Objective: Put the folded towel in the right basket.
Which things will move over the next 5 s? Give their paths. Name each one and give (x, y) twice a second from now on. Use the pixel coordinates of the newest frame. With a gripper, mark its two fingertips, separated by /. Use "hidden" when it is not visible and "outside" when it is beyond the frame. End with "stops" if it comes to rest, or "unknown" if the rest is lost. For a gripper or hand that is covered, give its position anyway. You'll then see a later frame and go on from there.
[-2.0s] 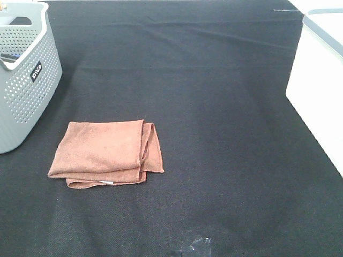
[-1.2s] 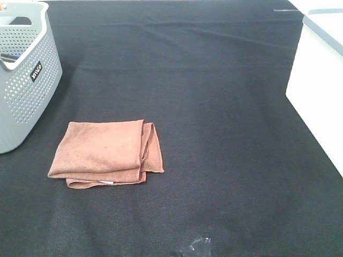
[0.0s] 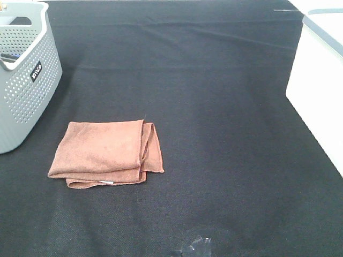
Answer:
folded salmon towel: (106, 153) (106, 153) (106, 153) (106, 153) (106, 153) (106, 153) (106, 153) (106, 153) (106, 153) (103, 154) (83, 156)
black robot gripper: outside outside outside outside outside outside (217, 76)/(263, 107) (145, 114)/(183, 137) (143, 125)/(179, 146) (113, 134)/(147, 153) (87, 154)/(106, 160)

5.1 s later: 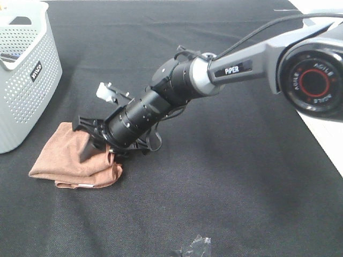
folded salmon towel: (77, 157) (104, 144) (121, 137) hidden hidden hidden hidden hidden hidden hidden hidden
black robot gripper: (81, 161)/(95, 162) (105, 138)/(116, 140) (120, 124)/(129, 127) outside outside outside outside outside outside outside outside

